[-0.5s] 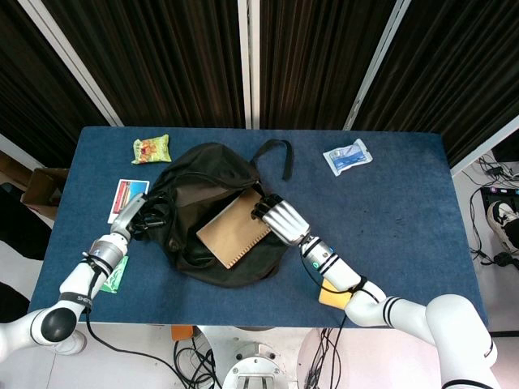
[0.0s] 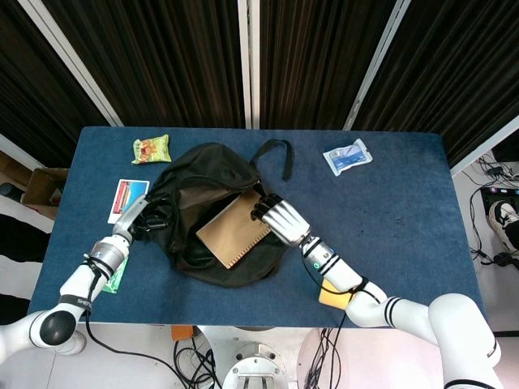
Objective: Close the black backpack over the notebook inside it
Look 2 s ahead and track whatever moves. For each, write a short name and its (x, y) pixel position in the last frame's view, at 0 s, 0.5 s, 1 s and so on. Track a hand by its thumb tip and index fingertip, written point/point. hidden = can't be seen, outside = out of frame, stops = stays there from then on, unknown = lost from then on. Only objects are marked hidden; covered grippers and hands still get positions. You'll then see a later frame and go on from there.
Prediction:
brown spiral notebook: (238, 227) (229, 221) (224, 215) hidden hidden
left robot hand: (164, 224)/(169, 214) (166, 224)/(170, 215) (170, 226)/(174, 216) (161, 224)/(165, 213) (141, 222)/(143, 202)
right robot hand: (258, 222)/(252, 218) (250, 217)/(247, 217) (241, 211)/(237, 203) (259, 219)/(258, 207) (345, 247)/(345, 230)

